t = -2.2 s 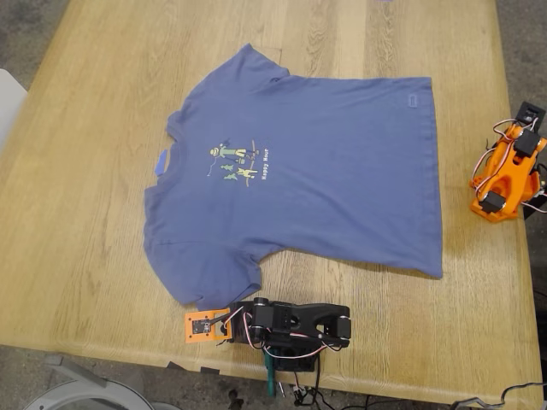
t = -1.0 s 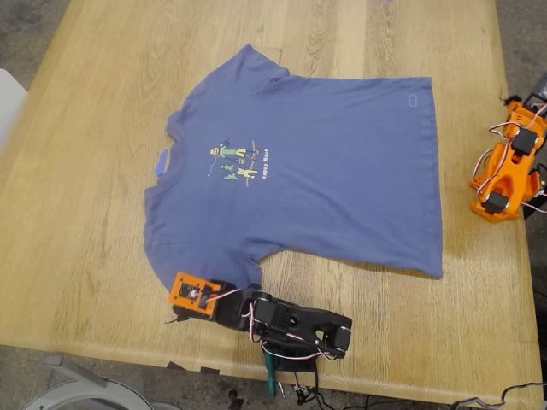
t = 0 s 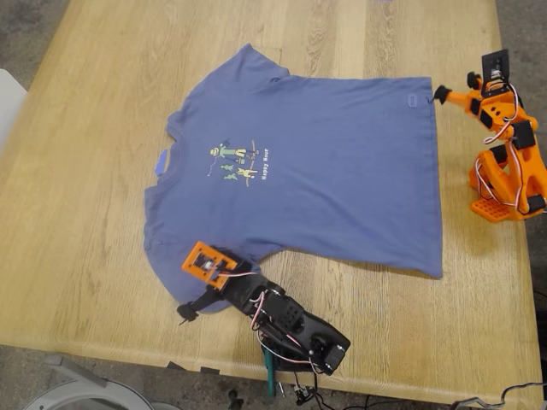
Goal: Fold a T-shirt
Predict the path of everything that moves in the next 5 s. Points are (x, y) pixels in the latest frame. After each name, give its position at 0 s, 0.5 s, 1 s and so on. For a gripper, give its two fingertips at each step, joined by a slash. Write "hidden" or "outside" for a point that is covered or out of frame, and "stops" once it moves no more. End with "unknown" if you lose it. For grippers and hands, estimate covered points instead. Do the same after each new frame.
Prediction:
left gripper: (183, 313)/(214, 268) (192, 300)/(221, 249) (191, 281)/(221, 232) (190, 263)/(220, 214) (175, 250)/(204, 207) (160, 239)/(188, 200) (144, 231)/(173, 194) (137, 229)/(163, 192) (132, 222)/(159, 185) (138, 225)/(163, 190) (149, 217)/(163, 190)
right gripper: (438, 94)/(472, 79) (440, 129)/(463, 101) (433, 122)/(451, 92) (426, 114)/(439, 83) (385, 140)/(388, 108) (348, 164)/(343, 132) (332, 184)/(324, 151) (331, 189)/(322, 157) (331, 196)/(321, 165) (331, 205)/(320, 173) (325, 207)/(315, 177)

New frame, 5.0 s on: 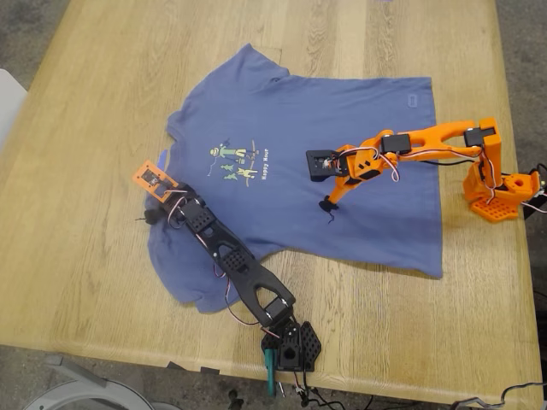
blue T-shirt: (291, 173) (292, 173) (293, 173) (294, 173) (294, 172) (295, 172) (295, 171) (296, 169) (299, 167) (304, 164) (313, 158)
left gripper: (149, 217)/(163, 190) (158, 211)/(168, 190) (163, 205)/(170, 191) (168, 200)/(173, 192) (170, 199)/(175, 192) (173, 198)/(178, 190) (180, 193)/(185, 186) (191, 188)/(196, 182) (203, 176)/(209, 171) (224, 160)/(231, 156) (259, 146)/(266, 144)
right gripper: (325, 207)/(315, 177) (320, 200)/(312, 172) (319, 199)/(313, 172) (319, 197)/(315, 172) (321, 206)/(316, 180) (319, 212)/(315, 187) (311, 214)/(308, 189) (302, 211)/(303, 189) (299, 203)/(300, 188) (299, 193)/(300, 184) (310, 175)/(310, 169)

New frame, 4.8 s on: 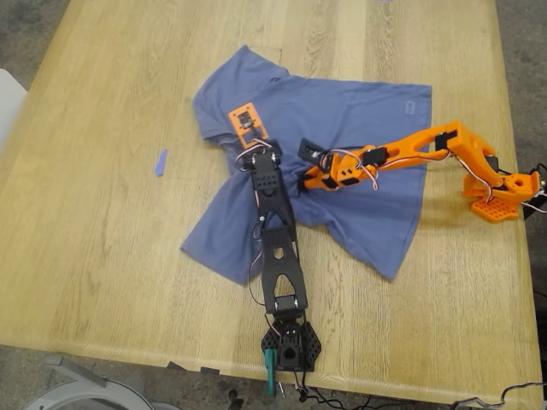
blue T-shirt: (309, 161) (320, 153) (331, 151) (343, 153) stops
left gripper: (244, 148)/(252, 145) (280, 143)/(288, 142) (333, 145)/(341, 146) (385, 166)/(392, 169) (399, 187)/(406, 190) (402, 192)/(413, 201) (395, 195)/(420, 216) (391, 189)/(419, 214) (394, 182)/(418, 209) (401, 181)/(413, 202) (398, 184)/(407, 198)
right gripper: (302, 185)/(302, 179) (321, 161)/(321, 154) (344, 143)/(344, 137) (347, 139)/(347, 132) (350, 137)/(350, 130) stops

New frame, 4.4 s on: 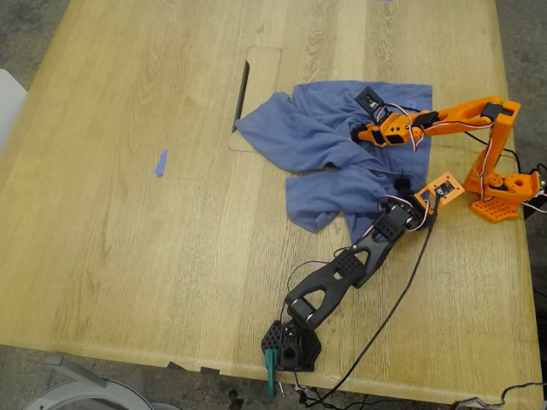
blue T-shirt: (347, 155) (346, 154) (346, 153) (344, 152) (341, 151) (335, 150) (330, 149) (328, 147) (326, 145) (323, 143) (317, 138)
left gripper: (402, 180)/(414, 203) (399, 183)/(408, 199) (395, 187)/(402, 195) (391, 185)/(397, 190) (382, 178)/(389, 182) (372, 165)/(379, 169) (363, 149)/(371, 154) (352, 137)/(360, 141) (341, 124)/(350, 127) (328, 110)/(338, 114) (314, 100)/(326, 104)
right gripper: (354, 137)/(354, 130) (353, 136)/(353, 129) (352, 136)/(352, 129) (352, 134)/(352, 127) (350, 130)/(350, 123) (346, 126)/(346, 119) (342, 121)/(342, 114) (337, 110)/(338, 102) (333, 99)/(334, 90) (336, 80)/(338, 71) (348, 60)/(351, 50)

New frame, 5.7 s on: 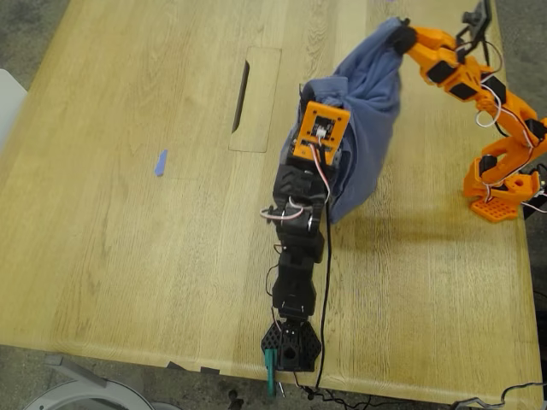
blue T-shirt: (347, 127) (357, 125) (373, 124) (388, 127) (411, 143) (400, 153) (386, 162) (366, 174) (352, 178) (333, 182) (321, 186)
left gripper: (309, 91)/(323, 96) (313, 94)/(328, 99) (330, 99)/(345, 105) (342, 107)/(358, 114) (382, 124)/(397, 134) (378, 135)/(393, 144) (366, 141)/(380, 149) (326, 134)/(340, 139) (307, 142)/(319, 145) (280, 154)/(293, 154) (259, 169)/(270, 168)
right gripper: (391, 38)/(398, 28) (409, 37)/(417, 26) (422, 38)/(432, 26) (436, 45)/(446, 33) (452, 63)/(461, 50) (431, 83)/(437, 70) (412, 98)/(417, 85) (401, 93)/(406, 81) (381, 98)/(385, 86) (349, 100)/(353, 89) (327, 114)/(331, 104)

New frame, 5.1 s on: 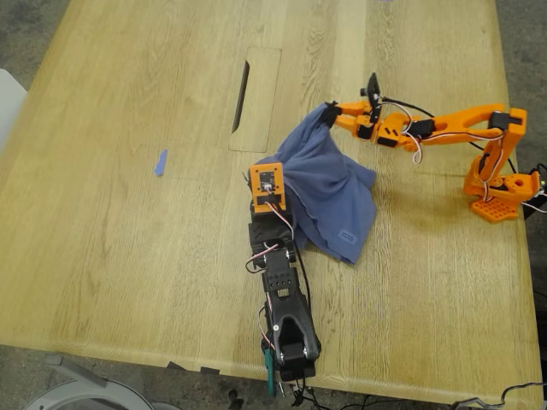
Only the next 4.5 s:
blue T-shirt: (319, 187) (309, 186) (303, 189) (303, 191) (300, 188) (291, 183) (288, 179) (295, 183) (303, 190) (310, 195)
left gripper: (255, 173)/(266, 171) (234, 178)/(244, 173) (222, 182)/(232, 177) (221, 186)/(231, 181) (211, 176)/(221, 171) (197, 159)/(206, 153) (198, 149)/(207, 144) (213, 149)/(223, 145) (235, 164)/(245, 161) (258, 185)/(268, 184)
right gripper: (323, 117)/(327, 108) (294, 116)/(297, 107) (280, 118)/(283, 109) (280, 125)/(283, 117) (284, 119)/(286, 110) (284, 107)/(287, 99) (289, 102)/(291, 93) (306, 106)/(307, 98) (329, 121)/(326, 112) (348, 132)/(344, 125)

